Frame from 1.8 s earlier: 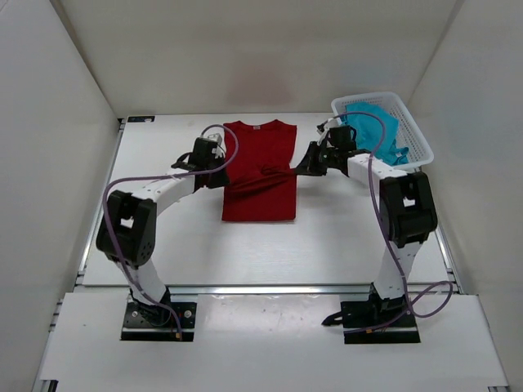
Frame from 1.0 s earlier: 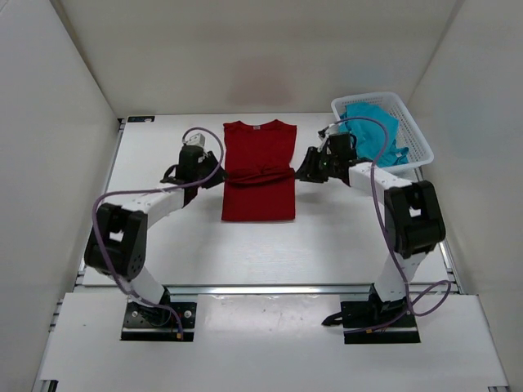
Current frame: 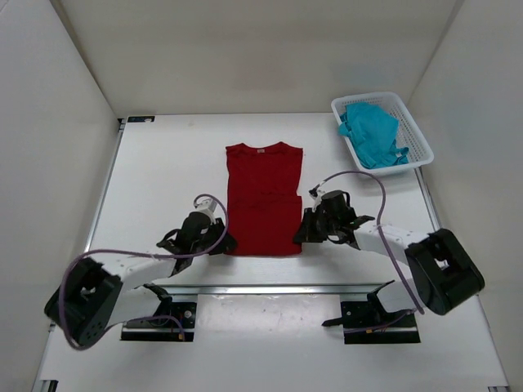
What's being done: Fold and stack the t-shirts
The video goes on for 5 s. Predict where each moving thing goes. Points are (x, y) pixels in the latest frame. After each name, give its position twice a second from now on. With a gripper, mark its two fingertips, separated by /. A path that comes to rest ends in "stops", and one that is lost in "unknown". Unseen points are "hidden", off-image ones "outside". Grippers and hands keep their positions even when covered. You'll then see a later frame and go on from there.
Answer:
red t-shirt: (264, 200) (264, 200) (264, 200) (265, 199) (265, 189) (266, 182) (265, 183) (262, 197) stops
robot's left gripper: (232, 242)/(236, 241) (219, 248)/(230, 246) (231, 249)/(231, 249) (223, 254)/(223, 254) (225, 167)/(225, 167) (223, 160)/(229, 158) (245, 199)/(250, 198) (243, 219)/(248, 218) (231, 187)/(236, 185) (214, 190)/(226, 181) (226, 200)/(234, 197)
robot's right gripper: (293, 239)/(294, 239) (299, 250)/(309, 251) (298, 251)/(300, 252) (300, 256)/(302, 256) (302, 166)/(304, 167) (299, 156)/(306, 158) (284, 194)/(285, 194) (290, 209)/(292, 210) (284, 179)/(285, 180) (282, 179)/(286, 180) (276, 180)/(285, 181)

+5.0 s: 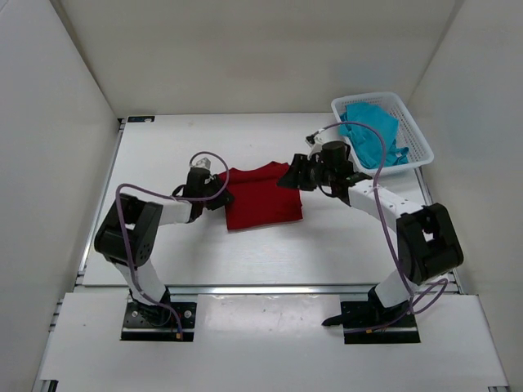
red t-shirt: (262, 197) (217, 166) (175, 150) (152, 154) stops
robot's left gripper: (228, 200)/(233, 197) (214, 157)/(214, 157) (140, 161)/(140, 161) (126, 174)/(129, 166) (161, 138)/(180, 125) (238, 152)/(253, 149) (256, 163)/(272, 162) (246, 149)/(262, 150) (232, 162)/(247, 163) (243, 168)/(249, 168) (240, 186)/(255, 187)
robot's right gripper: (277, 183)/(286, 184) (284, 203)/(293, 204) (276, 215)/(284, 216) (274, 221)/(286, 221) (279, 212)/(298, 215) (264, 181)/(285, 183) (265, 176)/(286, 184) (265, 159)/(282, 169) (266, 125)/(291, 129) (257, 157)/(283, 151) (342, 116)/(360, 120)

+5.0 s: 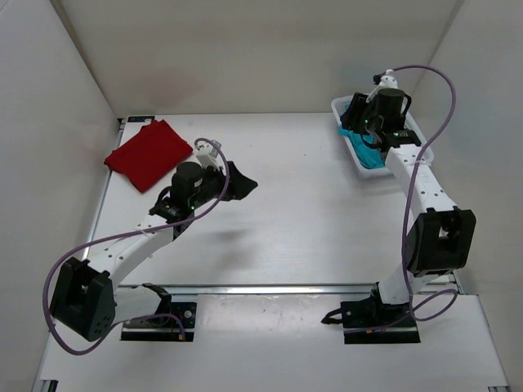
teal t-shirt: (373, 136) (373, 136) (373, 136) (373, 138) (373, 138) (373, 138) (375, 137) (337, 146) (274, 190) (265, 235) (272, 226)
robot's left gripper: (241, 182)/(256, 182) (240, 209)/(254, 210) (237, 213)/(251, 214) (240, 213)/(252, 214) (240, 213)/(253, 213) (240, 213)/(252, 213) (239, 213)/(250, 213) (234, 202)/(245, 200) (200, 187)/(210, 183) (219, 213)/(230, 211) (260, 205)/(274, 207)
robot's right gripper: (341, 118)/(355, 121) (345, 119)/(358, 123) (340, 125)/(350, 129) (344, 122)/(352, 125) (346, 119)/(354, 122) (345, 124)/(350, 126) (349, 125)/(350, 125) (351, 51)/(353, 51) (330, 70)/(331, 69) (270, 145)/(273, 146) (305, 208)/(308, 208)

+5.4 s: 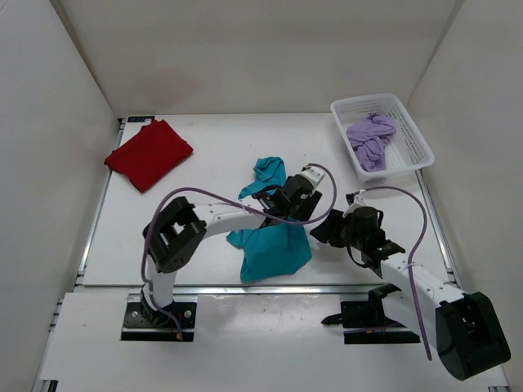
teal t-shirt: (272, 226) (272, 226) (271, 225) (251, 199) (249, 194) (260, 208) (272, 223) (271, 218) (271, 217) (275, 208) (277, 204)
robot's left gripper: (294, 201)/(309, 210) (298, 204)/(299, 205) (262, 182)/(262, 182) (175, 130)/(175, 130) (156, 124)/(156, 124) (159, 147)/(159, 147) (174, 189)/(174, 189) (171, 211)/(187, 204) (173, 207)/(191, 200) (185, 224)/(195, 219) (182, 223)/(193, 218)
robot's right gripper: (311, 231)/(320, 234) (308, 243)/(317, 245) (302, 244)/(304, 245) (310, 167)/(312, 166) (313, 138)/(315, 138) (298, 155)/(300, 154) (316, 143)/(318, 144) (306, 130)/(313, 131) (317, 234)/(330, 236) (316, 207)/(318, 208) (314, 218)/(324, 221)

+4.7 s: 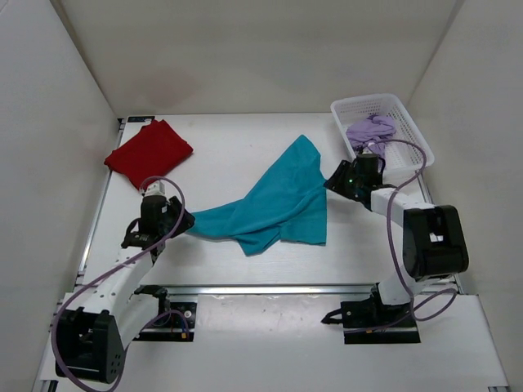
teal t-shirt: (277, 204) (277, 204) (277, 204) (278, 203) (251, 198) (250, 183) (256, 142) (262, 185) (263, 195) (263, 195) (263, 191)
robot's left gripper: (182, 223)/(193, 217) (179, 229)/(190, 223) (180, 234)/(192, 227) (194, 218)/(194, 218) (186, 169)/(186, 169) (190, 134)/(190, 134) (167, 137)/(167, 137) (167, 235)/(185, 222) (170, 247)/(179, 236) (180, 239)/(182, 235) (184, 218)/(184, 218)
robot's right gripper: (324, 185)/(331, 189) (321, 234)/(331, 237) (320, 239)/(327, 242) (319, 235)/(320, 236) (338, 167)/(340, 167) (327, 140)/(329, 140) (331, 115)/(333, 115) (328, 242)/(330, 242) (324, 241)/(326, 241) (321, 244)/(323, 244) (324, 231)/(326, 231)

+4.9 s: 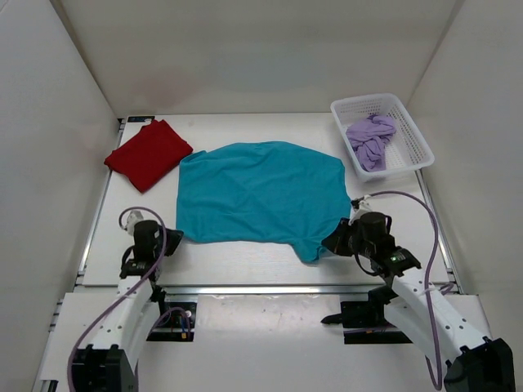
teal t-shirt: (263, 195) (262, 179) (260, 177) (256, 187) (242, 89) (244, 134) (257, 181) (261, 189) (261, 181) stops
robot's left gripper: (181, 232)/(181, 232) (188, 163)/(188, 163) (154, 115)/(154, 115) (184, 140)/(184, 140) (115, 50)/(115, 50) (160, 153)/(160, 153) (167, 215)/(167, 215) (170, 218)/(170, 218) (176, 198)/(176, 198) (169, 199)/(178, 192) (171, 226)/(178, 219)
robot's right gripper: (322, 242)/(324, 242) (337, 185)/(340, 185) (367, 121)/(370, 121) (318, 96)/(320, 96) (371, 0)/(374, 0) (342, 156)/(344, 157) (339, 228)/(341, 229) (343, 229)/(345, 230) (339, 184)/(341, 185) (330, 171)/(336, 174) (335, 202)/(337, 203)

